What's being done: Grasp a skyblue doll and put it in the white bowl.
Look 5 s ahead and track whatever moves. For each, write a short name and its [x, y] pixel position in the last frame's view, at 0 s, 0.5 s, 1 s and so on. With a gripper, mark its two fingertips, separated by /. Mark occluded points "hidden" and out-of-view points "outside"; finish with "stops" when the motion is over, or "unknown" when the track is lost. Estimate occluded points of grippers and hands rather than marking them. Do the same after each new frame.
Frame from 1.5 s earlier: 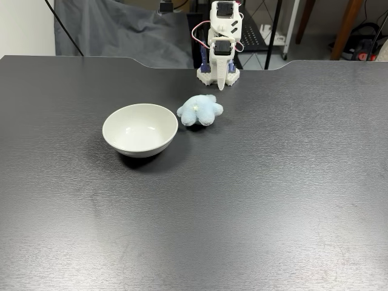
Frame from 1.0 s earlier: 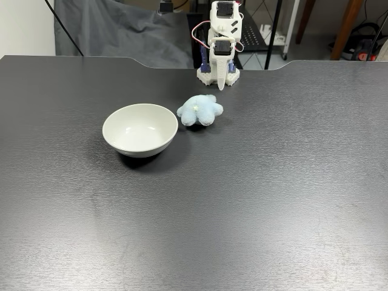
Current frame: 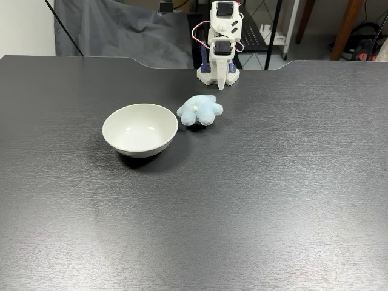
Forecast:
gripper: [221, 90]/[221, 90] [221, 90]/[221, 90] [221, 90]/[221, 90] [221, 90]/[221, 90] [225, 32]/[225, 32] outside outside [202, 61]/[202, 61] [204, 68]/[204, 68] [197, 65]/[206, 80] [191, 69]/[209, 86]

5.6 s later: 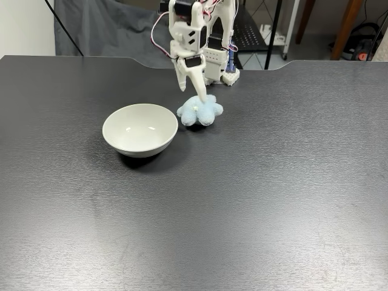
sky blue plush doll: [200, 110] [200, 110] [200, 110] [200, 110] [201, 111] [202, 111] [201, 107] [201, 83] [188, 72] [166, 80] [153, 84]
gripper: [184, 90]/[202, 108] [187, 96]/[204, 116] [188, 97]/[206, 116] [191, 100]/[209, 121] [192, 103]/[211, 124] [189, 109]/[206, 129] [189, 111]/[192, 115] [183, 89]/[187, 91] [185, 61]/[189, 63] [164, 76]/[166, 78] [133, 86]/[134, 88]

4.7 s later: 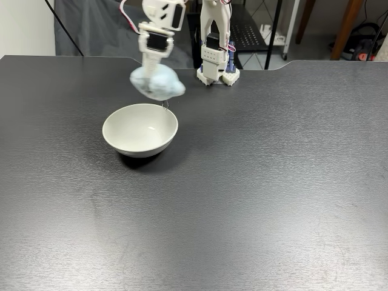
sky blue plush doll: [157, 82] [150, 86] [143, 89] [140, 108] [143, 128] [145, 131] stops
gripper: [148, 86]/[149, 88] [133, 92]/[133, 94] [127, 92]/[127, 94] [128, 94]/[129, 99] [132, 96]/[133, 106] outside outside [231, 32]/[231, 32] [225, 82]/[225, 82] [224, 90]/[224, 90] [224, 90]/[224, 90]

